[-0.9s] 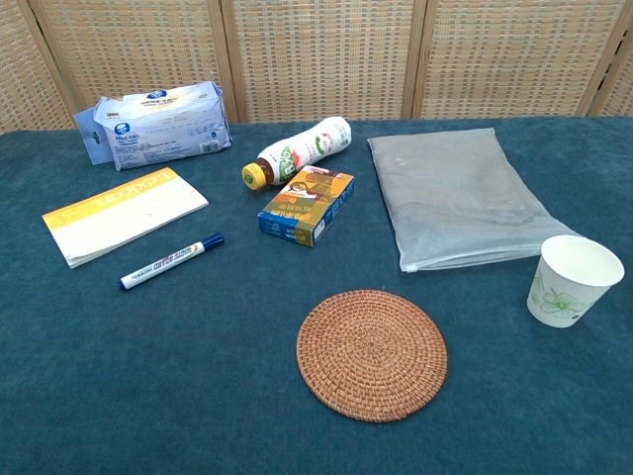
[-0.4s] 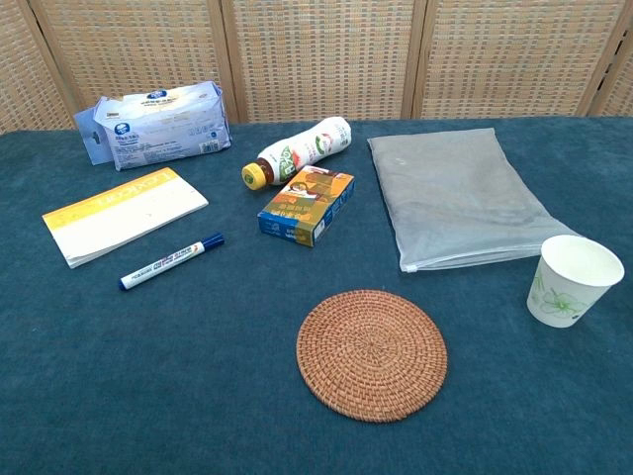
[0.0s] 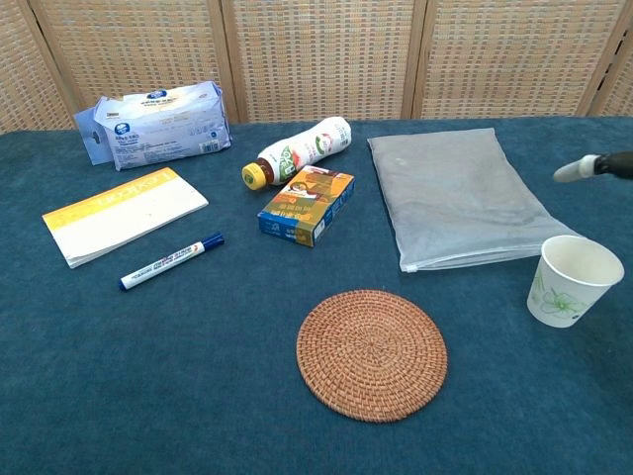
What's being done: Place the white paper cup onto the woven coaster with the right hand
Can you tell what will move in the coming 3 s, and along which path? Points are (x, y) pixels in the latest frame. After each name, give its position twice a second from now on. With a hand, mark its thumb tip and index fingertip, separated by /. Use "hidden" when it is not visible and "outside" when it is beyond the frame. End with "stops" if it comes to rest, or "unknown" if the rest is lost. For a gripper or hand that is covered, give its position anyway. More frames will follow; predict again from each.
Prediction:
white paper cup: (573, 280) (573, 280) (545, 272) (459, 277) (387, 314) (372, 314) (372, 314)
robot hand: (631, 282)/(555, 177) (587, 303)/(525, 238) (545, 293)/(508, 248) (464, 299)/(422, 255) (394, 340)/(350, 299) (387, 346)/(287, 255) (445, 287)/(335, 177)

